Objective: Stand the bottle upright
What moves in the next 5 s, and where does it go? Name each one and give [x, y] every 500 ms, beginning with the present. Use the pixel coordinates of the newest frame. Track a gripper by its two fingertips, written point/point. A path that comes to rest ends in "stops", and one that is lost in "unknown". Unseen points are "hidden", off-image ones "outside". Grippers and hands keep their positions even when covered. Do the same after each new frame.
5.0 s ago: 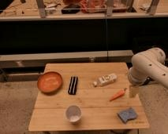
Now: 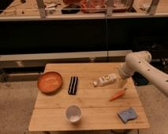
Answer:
robot's right gripper: [118, 88]/[114, 72] [117, 88]/[113, 73] [117, 89]/[112, 74] [117, 89]/[113, 74] [116, 90]/[112, 75] [117, 90]/[112, 76] [117, 90]/[112, 76] [117, 90]/[112, 76] [114, 88]/[108, 74] [109, 88]/[101, 75] [106, 91]/[98, 79]

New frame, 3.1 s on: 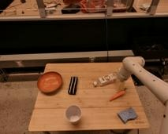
robot's right gripper: [117, 90]/[112, 76] [117, 90]/[112, 76] [113, 87]/[106, 74] [108, 89]/[100, 76] [106, 91]/[98, 79] [108, 90]/[100, 77] [107, 89]/[99, 77] [107, 88]/[99, 77] [106, 87]/[100, 77] [103, 83]/[102, 81] [104, 80]/[103, 80]

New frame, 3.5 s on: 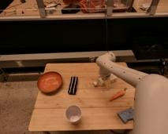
clear plastic bottle with white label: [105, 80] [105, 80] [105, 80] [107, 77] [111, 71] [113, 68] [112, 70] [112, 77] [104, 78] [97, 80] [98, 79]
robot's right gripper: [107, 88]/[99, 77] [106, 87]/[100, 77] [103, 83]/[102, 81] [104, 80]/[103, 80] [109, 72]/[109, 71] [111, 69]/[110, 68] [111, 71]/[110, 70] [111, 77]/[111, 76] [109, 82]/[109, 80] [99, 79]/[99, 78] [99, 79]/[99, 78]

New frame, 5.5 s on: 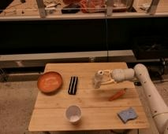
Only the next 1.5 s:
clear plastic bottle with white label: [98, 79] [98, 80] [97, 81] [96, 82]
robot's right gripper: [99, 80]/[99, 78] [99, 80]/[98, 79] [98, 81]/[98, 80] [97, 82]/[97, 81]

